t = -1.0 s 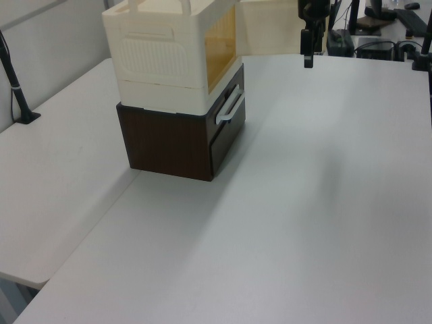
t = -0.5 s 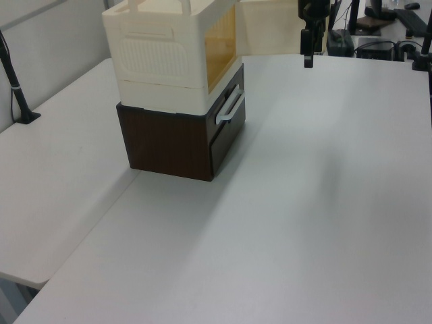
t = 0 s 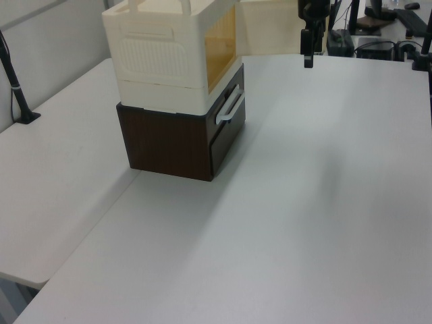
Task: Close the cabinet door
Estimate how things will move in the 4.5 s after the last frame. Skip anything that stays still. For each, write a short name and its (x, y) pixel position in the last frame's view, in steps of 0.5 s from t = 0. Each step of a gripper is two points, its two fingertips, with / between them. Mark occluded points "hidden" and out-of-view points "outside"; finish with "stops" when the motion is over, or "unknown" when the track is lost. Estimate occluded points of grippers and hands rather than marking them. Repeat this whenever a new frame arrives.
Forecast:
cream cabinet door with orange handle: (283, 26) (283, 26) (283, 26) (283, 26) (283, 26) (284, 26) (284, 31) (241, 49) (223, 49) (223, 49)
gripper: (316, 53)/(308, 68) (314, 62)/(312, 65) (311, 47)/(311, 47) outside outside outside (286, 6)/(286, 6) (274, 14)/(274, 14) (266, 21)/(266, 21) (273, 48)/(273, 48)

